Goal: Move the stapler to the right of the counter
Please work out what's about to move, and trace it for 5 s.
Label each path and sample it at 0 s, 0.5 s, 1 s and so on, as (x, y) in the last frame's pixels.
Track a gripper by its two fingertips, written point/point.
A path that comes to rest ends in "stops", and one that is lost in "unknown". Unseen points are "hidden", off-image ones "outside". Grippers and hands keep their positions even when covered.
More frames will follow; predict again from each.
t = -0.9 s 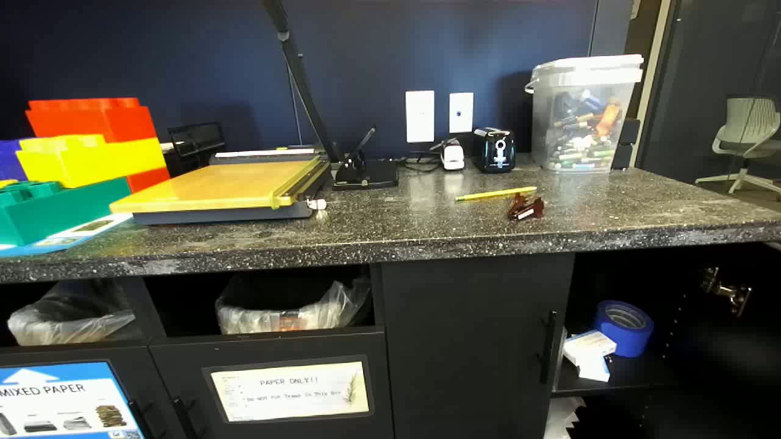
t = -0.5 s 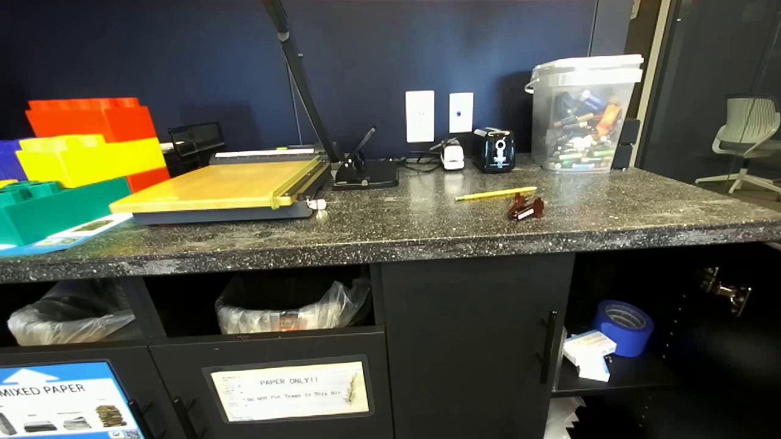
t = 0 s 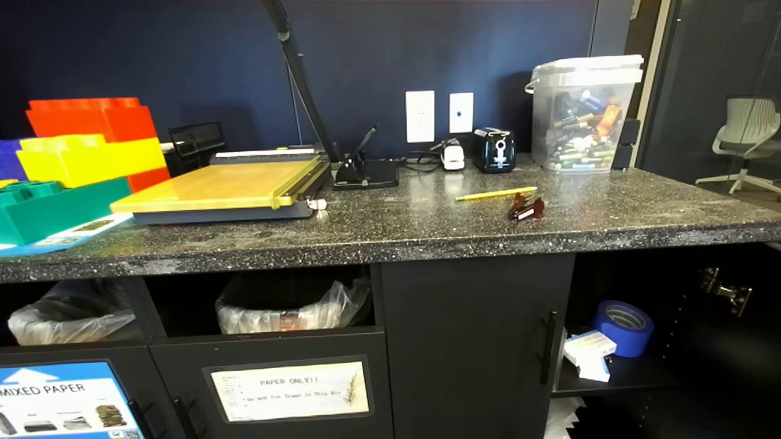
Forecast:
dark red staple remover: (526, 209) (526, 209) (526, 209) (526, 209) (526, 209) (524, 208) (533, 197) (634, 145) (713, 153) (683, 197) (683, 195)
gripper: outside (683, 123)/(592, 114) (613, 178)/(544, 170) (579, 210)/(518, 203) (551, 209)/(496, 202) (536, 214)/(506, 210) (533, 203)/(516, 201) (651, 153)/(631, 152) (731, 159)/(708, 158) (695, 206)/(675, 203) (708, 203)/(666, 197)

